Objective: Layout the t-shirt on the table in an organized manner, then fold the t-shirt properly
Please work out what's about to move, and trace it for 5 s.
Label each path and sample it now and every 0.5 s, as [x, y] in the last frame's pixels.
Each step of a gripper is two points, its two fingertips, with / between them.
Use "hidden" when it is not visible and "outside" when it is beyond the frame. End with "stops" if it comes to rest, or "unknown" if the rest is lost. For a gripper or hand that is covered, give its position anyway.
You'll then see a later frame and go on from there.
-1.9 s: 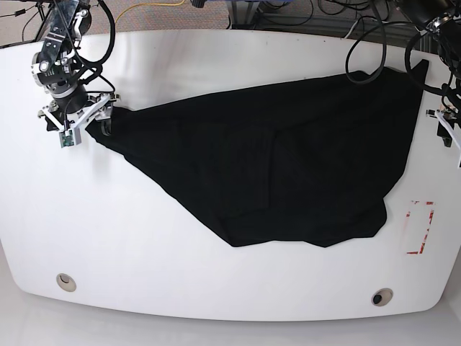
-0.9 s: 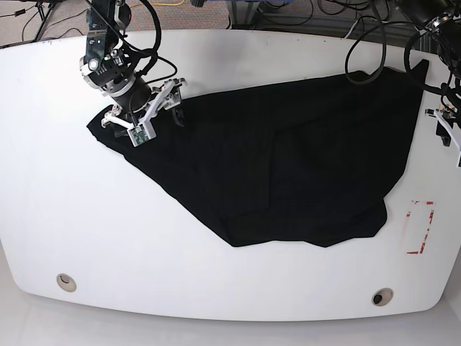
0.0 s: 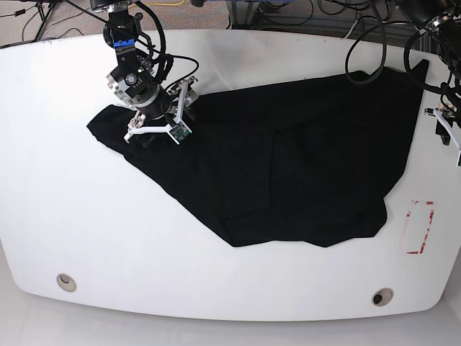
robot's left gripper: outside/[447, 147] outside/[447, 147] outside/[447, 147] outside/[447, 147] outside/[442, 148] outside/[442, 148] [460, 159]/[439, 154] [441, 181]/[422, 179] [411, 223]/[393, 225] [402, 226]/[378, 233] [389, 219]/[365, 226]
robot's right gripper: [192, 125]/[168, 144] [188, 120]/[165, 140] [172, 142]/[148, 159] [168, 157]/[143, 174] [179, 152]/[154, 168] [169, 164]/[166, 166] [165, 176]/[163, 177] [161, 190]/[160, 190] stops

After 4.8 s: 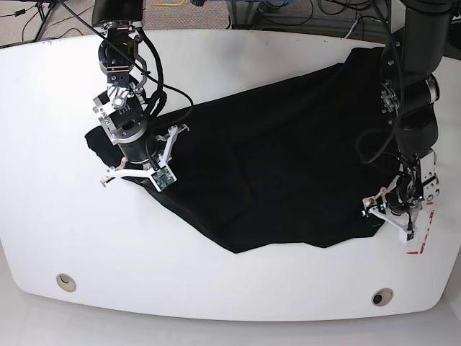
black t-shirt: [282, 152] [282, 152] [283, 152] [294, 154] [304, 170] [287, 218] [270, 265] [255, 306] [253, 305] [256, 297] [258, 279]
robot's left gripper: [394, 221]/[371, 228] [375, 223]/[351, 229] [358, 224]/[357, 224] [375, 233]/[373, 233] [413, 244]/[411, 244] [451, 282]/[449, 282] outside outside outside outside outside
robot's right gripper: [162, 189]/[161, 190] [162, 190]/[161, 190] [162, 190]/[161, 190] [158, 201]/[157, 202] [131, 236]/[130, 236] [100, 286]/[99, 286] outside outside outside outside outside

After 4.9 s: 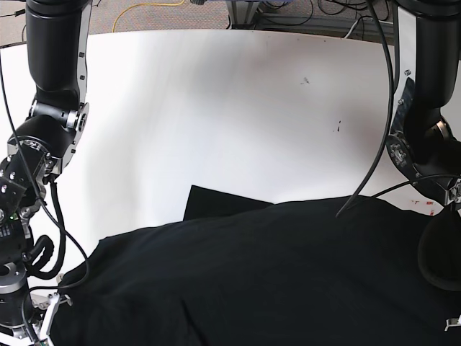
black t-shirt: [259, 288] [255, 239] [251, 194] [256, 171] [268, 163] [268, 163] [268, 163] [266, 163] [256, 160] [261, 131] [268, 105]
robot's left gripper: outside [437, 296]/[435, 295] [411, 198]/[409, 197] [410, 128]/[408, 128] [408, 112]/[406, 111] [408, 113]/[406, 112] [408, 114]/[406, 114] [411, 128]/[409, 127] [416, 141]/[414, 140] [419, 114]/[417, 113] [427, 71]/[426, 71]
robot's right gripper: outside [40, 297]/[39, 297] [64, 202]/[63, 202] [81, 151]/[80, 151] [116, 139]/[104, 142] [154, 146]/[115, 154] [146, 146]/[118, 145] [139, 144]/[139, 144] [112, 135]/[111, 135] [111, 91]/[111, 91] [111, 73]/[110, 73]

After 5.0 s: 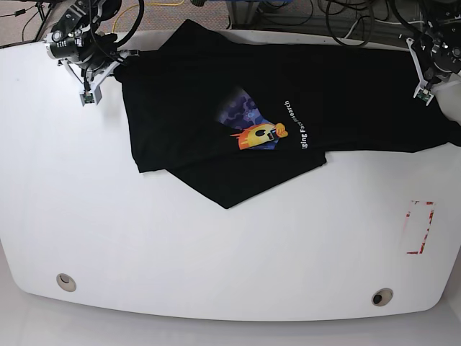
robot's left gripper: [427, 71]/[426, 71] [438, 86]/[422, 77] [441, 110]/[423, 100] [459, 101]/[440, 96] [457, 119]/[440, 116] [456, 101]/[439, 95] [458, 92]/[442, 86] [455, 90]/[442, 86] [459, 92]/[438, 85] [444, 89]/[425, 85] outside/[450, 98]
robot's right gripper: [111, 73]/[110, 73] [115, 85]/[87, 86] [101, 126]/[73, 127] [129, 147]/[100, 152] [176, 168]/[149, 176] [185, 169]/[159, 178] [193, 175]/[167, 184] [224, 185]/[200, 194] [225, 192]/[203, 199] [246, 179]/[225, 190] [243, 178]/[234, 182]

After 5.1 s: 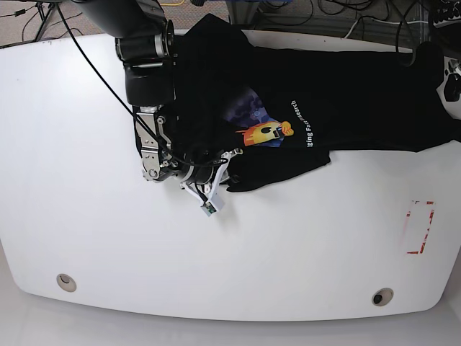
black t-shirt: [274, 104] [274, 104] [274, 104] [274, 104] [273, 103] [272, 103] [273, 108] [275, 133] [266, 147] [255, 165] [243, 218]
robot's left gripper: outside/[451, 103] outside outside outside/[457, 144] outside/[447, 139] [451, 139]/[446, 141] [447, 145]/[446, 145] outside outside [447, 249]/[446, 249] [451, 318]/[449, 318]
robot's right gripper: [241, 178]/[236, 181] [239, 178]/[237, 179] [238, 178]/[237, 179] [239, 178]/[237, 179] [238, 178]/[237, 179] [237, 177]/[236, 178] [233, 178]/[231, 179] [195, 199]/[193, 200] [146, 224]/[144, 225] [127, 247]/[125, 249] [97, 313]/[95, 314]

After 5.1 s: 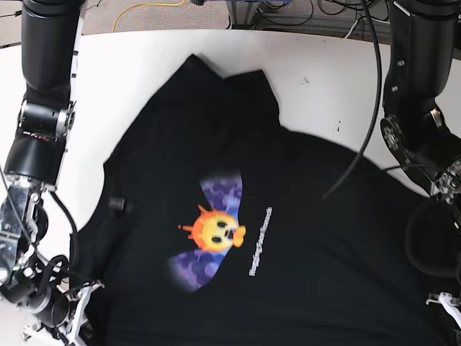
black t-shirt: [241, 231] [230, 257] [220, 284] [209, 310] [211, 255] [212, 200] [217, 179] [226, 165] [231, 155] [232, 149] [233, 146]
robot's left gripper: [459, 339]/[457, 339] outside outside outside [393, 275]/[391, 274] [394, 202]/[392, 202] [397, 144]/[395, 143] [403, 117]/[402, 116] [406, 109]/[405, 108] [405, 99]/[404, 98] [408, 93]/[403, 90]
robot's right gripper: [90, 330]/[88, 331] outside outside outside [37, 266]/[35, 268] [65, 181]/[63, 182] [80, 138]/[78, 139] [89, 117]/[87, 118] [96, 99]/[94, 100] [97, 92]/[95, 93] [99, 91]/[97, 92]

